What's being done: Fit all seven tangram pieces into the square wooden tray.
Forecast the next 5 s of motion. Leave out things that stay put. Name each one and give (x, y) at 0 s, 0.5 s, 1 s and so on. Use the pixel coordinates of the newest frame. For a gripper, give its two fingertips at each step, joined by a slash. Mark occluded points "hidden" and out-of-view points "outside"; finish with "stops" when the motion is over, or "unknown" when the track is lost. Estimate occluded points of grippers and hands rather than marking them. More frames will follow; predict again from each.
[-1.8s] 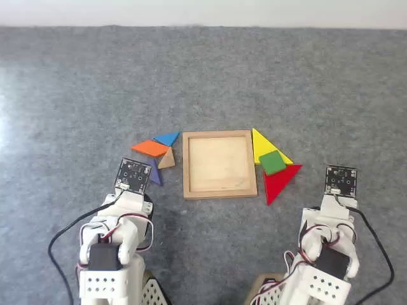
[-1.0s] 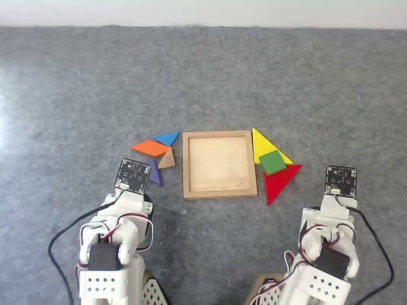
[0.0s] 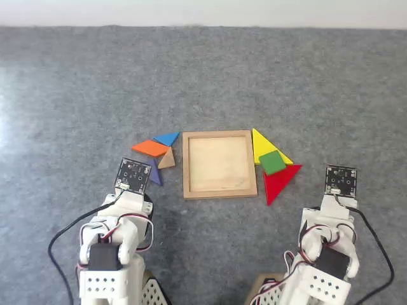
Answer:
green square: (272, 163) (272, 163) (272, 163) (272, 163) (272, 163) hidden hidden hidden hidden (268, 147) hidden
right gripper: (332, 200)/(327, 199) (316, 198)/(311, 198) (304, 191)/(299, 192) (298, 178)/(293, 178) (291, 164)/(286, 164) (288, 165)/(283, 164) (283, 163)/(278, 162) (281, 158)/(276, 157) (282, 161)/(277, 159) (284, 165)/(279, 162) (284, 168)/(280, 165)

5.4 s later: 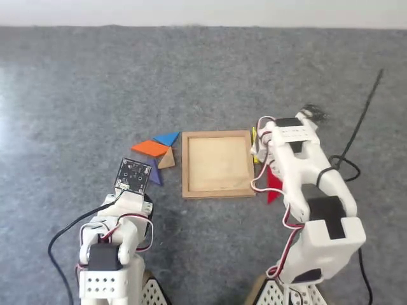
red large triangle: (280, 179) (315, 189) (321, 191) (321, 191) (322, 191) (323, 192) (323, 192) (323, 192) (323, 191) (321, 185) (315, 176)
right gripper: (285, 171)/(280, 167) (317, 179)/(313, 175) (326, 180)/(321, 177) (326, 179)/(321, 175) (325, 179)/(316, 173) (325, 179)/(311, 170) (326, 179)/(310, 169) (335, 183)/(317, 172) (336, 184)/(318, 173) (332, 180)/(314, 169) (322, 169)/(302, 161)

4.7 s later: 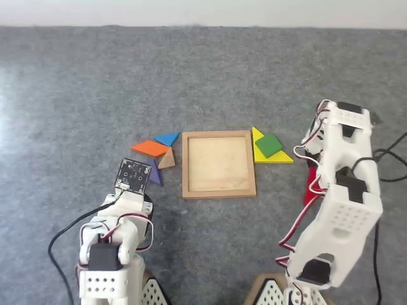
red large triangle: (320, 182) (311, 171) (306, 166) stops
green square: (269, 145) (265, 144) (263, 145) (265, 146) (267, 148) (267, 148) (268, 148) (273, 146) (280, 146) stops
right gripper: (329, 177)/(311, 166) (317, 163)/(295, 157) (309, 155)/(286, 153) (309, 158)/(285, 156) (308, 160)/(284, 159) (309, 160)/(285, 159) (310, 159)/(286, 159) (312, 161)/(289, 161) (312, 161)/(293, 163) (311, 160)/(293, 165) (311, 161)/(294, 170)

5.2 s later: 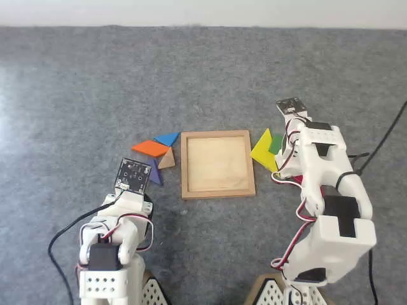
red large triangle: (306, 169) (306, 169) (306, 168) (257, 151) (233, 145) (225, 147) (216, 149) (216, 146) stops
right gripper: (310, 161)/(294, 172) (310, 161)/(296, 171) (310, 160)/(296, 170) (263, 143)/(249, 155) (238, 137)/(227, 151) (227, 138)/(220, 155) (216, 139)/(214, 158) (217, 136)/(214, 155) (223, 127)/(217, 145) (250, 108)/(238, 121) (256, 122)/(243, 134)

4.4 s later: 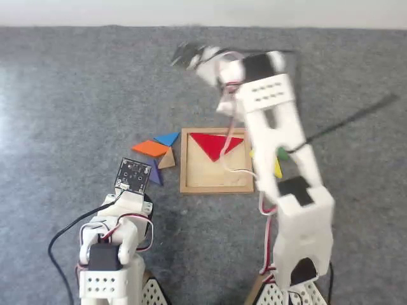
red large triangle: (216, 144) (216, 144) (216, 144) (216, 144) (216, 144) (216, 144) (216, 145) (224, 147) stops
square wooden tray: (216, 161) (216, 161) (216, 161) (216, 161) (216, 161) (216, 161) (219, 161) (228, 163) stops
right gripper: (249, 105)/(237, 119) (255, 119)/(242, 131) (261, 134)/(246, 143) (266, 149)/(251, 156) (265, 156)/(249, 162) (258, 158)/(243, 167) (267, 155)/(252, 162) (279, 152)/(263, 158) (279, 148)/(263, 153) (280, 143)/(263, 148) (283, 143)/(266, 147)

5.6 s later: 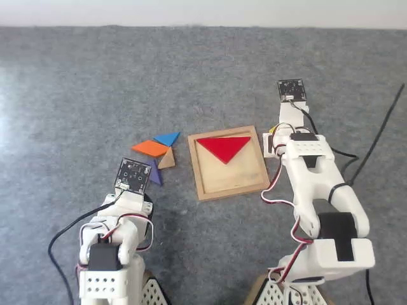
yellow large triangle: (284, 146) (294, 143) (299, 143) (292, 141) (260, 143) (229, 157) (208, 166) stops
right gripper: (294, 144)/(277, 146) (303, 144)/(285, 144) (307, 146)/(289, 144) (301, 143)/(283, 141) (268, 142)/(251, 145) (237, 154)/(220, 159) (217, 163)/(200, 168) (219, 162)/(201, 167) (230, 156)/(213, 160) (232, 153)/(215, 156) (227, 154)/(210, 157)

